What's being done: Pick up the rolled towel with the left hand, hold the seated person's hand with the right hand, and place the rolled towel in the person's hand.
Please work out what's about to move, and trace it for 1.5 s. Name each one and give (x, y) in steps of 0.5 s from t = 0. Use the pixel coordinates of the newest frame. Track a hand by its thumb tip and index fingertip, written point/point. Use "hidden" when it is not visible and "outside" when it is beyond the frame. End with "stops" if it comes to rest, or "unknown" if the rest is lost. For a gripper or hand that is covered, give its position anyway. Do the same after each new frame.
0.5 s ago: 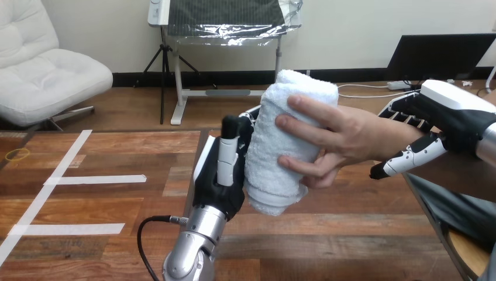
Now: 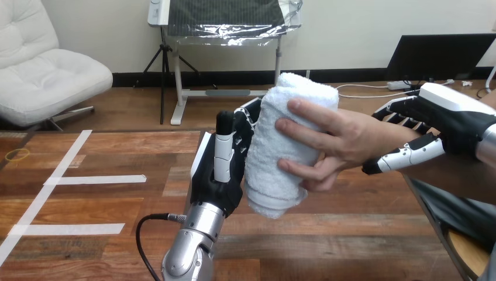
rolled white towel: (288, 143) (288, 140) (288, 133) (289, 125)
left robot hand: (225, 113)/(270, 94) (219, 110)/(250, 83) (212, 108)/(234, 78) (205, 105)/(218, 74)
right robot hand: (363, 169)/(371, 117) (360, 161)/(368, 106) (362, 144)/(374, 87) (365, 127)/(381, 68)
human hand: (312, 116)/(288, 104) (312, 113)/(289, 102) (313, 106)/(290, 92) (314, 98)/(291, 82)

